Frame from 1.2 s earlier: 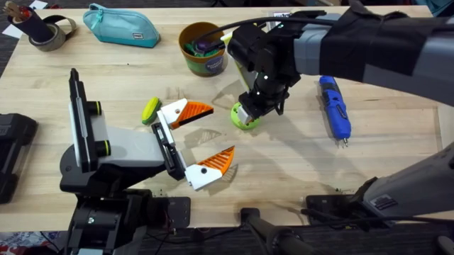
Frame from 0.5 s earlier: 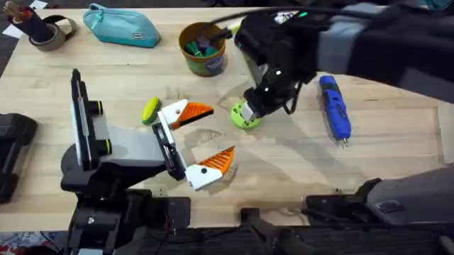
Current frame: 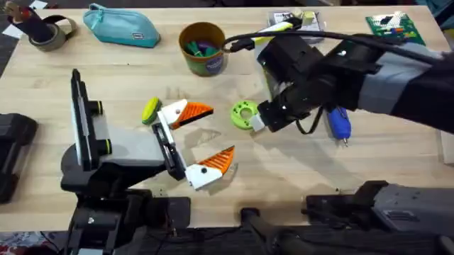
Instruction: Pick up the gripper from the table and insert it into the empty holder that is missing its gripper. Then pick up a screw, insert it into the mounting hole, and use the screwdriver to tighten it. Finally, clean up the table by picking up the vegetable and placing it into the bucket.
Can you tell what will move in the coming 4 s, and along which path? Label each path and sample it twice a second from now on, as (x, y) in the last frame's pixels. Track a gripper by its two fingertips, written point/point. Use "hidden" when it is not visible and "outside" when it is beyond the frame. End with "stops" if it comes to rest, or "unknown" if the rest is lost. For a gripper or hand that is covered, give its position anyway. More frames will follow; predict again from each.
robot's right gripper: (260, 124)/(270, 118) (252, 117)/(263, 112) (252, 120)/(262, 115) (252, 119)/(262, 114) (251, 119)/(261, 114) (252, 119)/(261, 114) (252, 119)/(261, 114) (252, 120)/(261, 115) (254, 118)/(258, 116)

